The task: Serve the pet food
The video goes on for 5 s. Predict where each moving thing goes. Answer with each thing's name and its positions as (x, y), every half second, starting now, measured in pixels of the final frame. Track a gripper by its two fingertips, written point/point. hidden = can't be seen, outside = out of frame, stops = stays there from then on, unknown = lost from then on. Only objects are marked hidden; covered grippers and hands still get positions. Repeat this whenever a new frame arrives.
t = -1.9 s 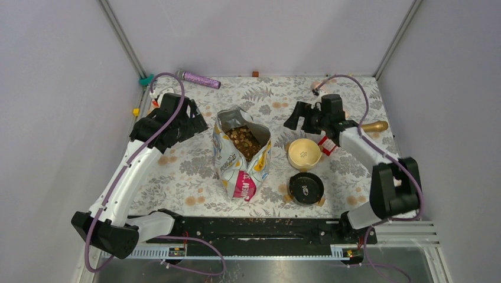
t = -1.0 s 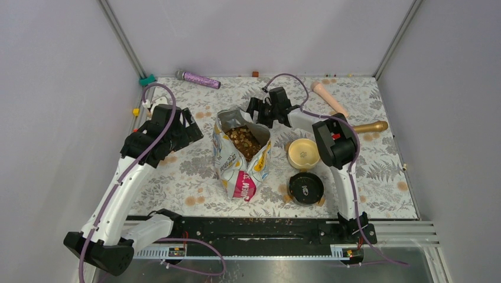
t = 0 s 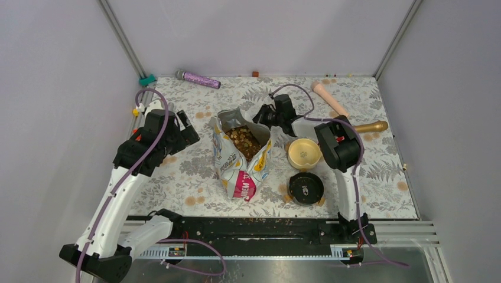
robot's left gripper: (173, 146)/(196, 134) (172, 147)/(195, 135) (176, 147)/(199, 136) (177, 148)/(200, 137) (177, 148)/(200, 137) (183, 142)/(206, 132) (188, 133)/(209, 122) (189, 130)/(211, 119) (191, 130)/(212, 119) stops
robot's right gripper: (246, 126)/(246, 126) (272, 115)/(272, 115) (243, 104)/(256, 108) (239, 115)/(256, 117) (258, 119)/(277, 124) (234, 101)/(250, 104) (228, 100)/(244, 105) (234, 120)/(250, 122) (237, 129)/(247, 130) (245, 126)/(245, 126) (257, 128)/(258, 128)

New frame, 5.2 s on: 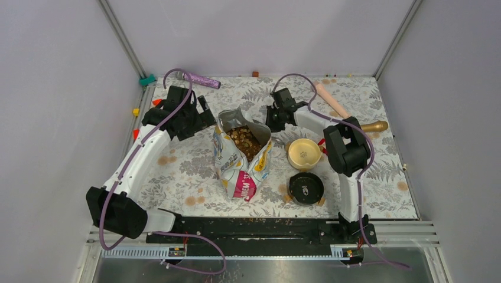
metal scoop: (262, 133) (268, 135) (267, 115) (279, 99) (289, 101) (289, 108) (285, 115) (273, 131) (255, 142) stops
robot's left gripper: (194, 134)/(215, 123) (194, 140)/(214, 129) (189, 140)/(209, 129) (184, 128)/(205, 118) (236, 101)/(256, 97) (260, 103)/(281, 102) (274, 109)/(275, 109) (262, 129)/(262, 129) (241, 142)/(241, 142) stops
robot's right gripper: (264, 132)/(265, 132) (277, 139)/(278, 139) (281, 119)/(281, 119) (297, 101)/(297, 101) (305, 106)/(305, 106) (305, 110)/(305, 110) (301, 113)/(301, 113) (293, 134)/(310, 130) (289, 148)/(298, 144) (285, 145)/(285, 143) (284, 147)/(283, 146)

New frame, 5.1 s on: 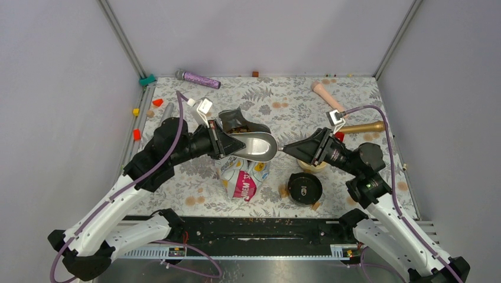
metal scoop: (256, 146) (258, 146) (262, 140) (265, 133) (263, 134) (255, 135) (246, 136) (239, 139) stops
robot's left gripper: (245, 144)/(245, 144) (247, 142)/(247, 142) (231, 139)/(250, 139) (207, 129)/(234, 125) (217, 126)/(223, 125) (220, 128)/(220, 128) (221, 128)/(221, 128) (216, 133)/(216, 133) stops
robot's right gripper: (283, 148)/(282, 147) (283, 153)/(283, 153) (285, 149)/(285, 149) (290, 138)/(293, 138) (278, 135)/(283, 134) (268, 136)/(274, 134) (261, 139)/(266, 137) (249, 141)/(255, 140) (247, 145)/(251, 145) (247, 147)/(251, 148) (257, 145)/(261, 146)

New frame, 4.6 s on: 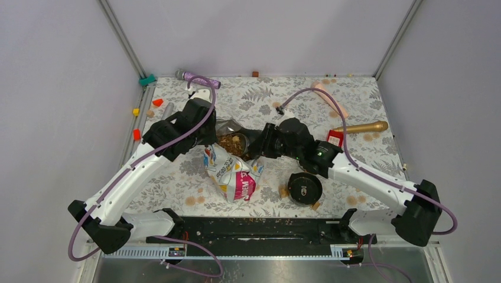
metal scoop: (235, 144) (239, 142) (243, 141) (247, 140) (247, 140) (247, 139) (246, 138) (246, 136) (250, 136) (255, 137) (268, 135)
robot's right gripper: (249, 147)/(253, 148) (260, 146)/(263, 147) (264, 147)/(267, 148) (268, 147)/(271, 148) (265, 146)/(268, 147) (265, 148)/(268, 149) (271, 151)/(271, 153) (265, 149)/(265, 152) (273, 152)/(272, 154) (273, 152)/(273, 154) (288, 151)/(288, 152)

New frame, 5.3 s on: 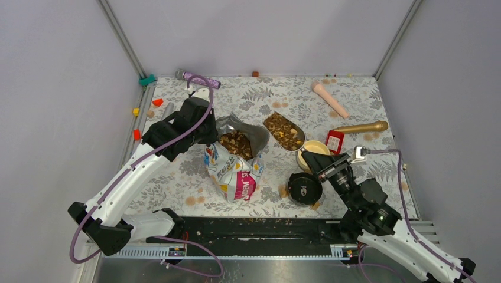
metal scoop: (285, 132) (311, 138) (320, 150) (327, 158) (329, 158) (329, 159) (327, 159) stops
robot's right gripper: (303, 151)/(303, 152) (323, 155)/(324, 158) (330, 164)/(331, 167) (336, 171)/(338, 175) (338, 171)/(340, 174) (336, 171)/(338, 174) (334, 170)/(338, 173) (332, 168)/(336, 172) (332, 167)/(335, 170) stops

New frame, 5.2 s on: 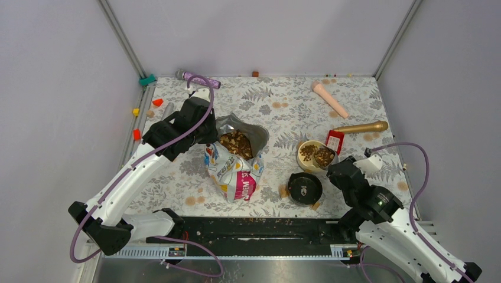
metal scoop: (324, 158) (325, 157) (325, 157) (326, 156) (327, 154) (326, 152) (323, 153) (323, 155) (323, 156) (326, 149) (330, 138)
robot's right gripper: (331, 166)/(334, 169) (329, 164)/(334, 167) (330, 164)/(334, 167) (332, 165)/(337, 167) (332, 164)/(338, 165) (330, 159)/(336, 160) (326, 161)/(332, 160) (328, 161)/(334, 161) (331, 162)/(337, 161) (332, 161)/(338, 161) (337, 142)/(342, 142)

